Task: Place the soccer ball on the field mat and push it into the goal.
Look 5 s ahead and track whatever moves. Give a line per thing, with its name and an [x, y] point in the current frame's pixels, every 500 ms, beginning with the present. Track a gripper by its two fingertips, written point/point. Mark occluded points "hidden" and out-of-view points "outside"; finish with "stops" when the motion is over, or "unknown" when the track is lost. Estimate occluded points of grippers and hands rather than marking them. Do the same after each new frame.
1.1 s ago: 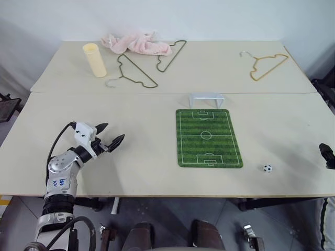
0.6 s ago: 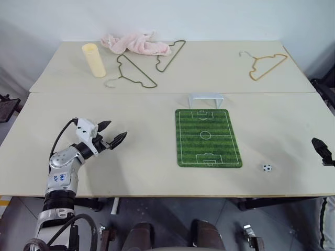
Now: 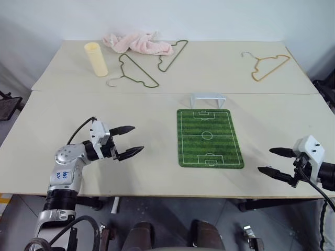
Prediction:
small black and white soccer ball: [269, 169] [268, 168] [265, 164] [234, 146] [209, 155] [207, 155] [206, 154] [207, 154] [207, 154] [205, 131] [204, 104]
left gripper: [135, 127]/[144, 147] [133, 132]/[142, 152] [133, 129]/[142, 150] [137, 136]/[143, 159] [137, 143]/[141, 167] [137, 141]/[142, 165] [139, 138]/[145, 163] [141, 138]/[147, 162] [144, 138]/[148, 163] [141, 133]/[144, 158] [126, 120]/[136, 140]
right gripper: [269, 150]/[258, 168] [267, 159]/[259, 174] [260, 159]/[256, 166] [228, 142]/[227, 149] [203, 152]/[204, 159] [201, 152]/[203, 159] [199, 151]/[203, 163] [199, 141]/[202, 155] [206, 162]/[206, 165] [199, 127]/[200, 129] [228, 114]/[226, 120]

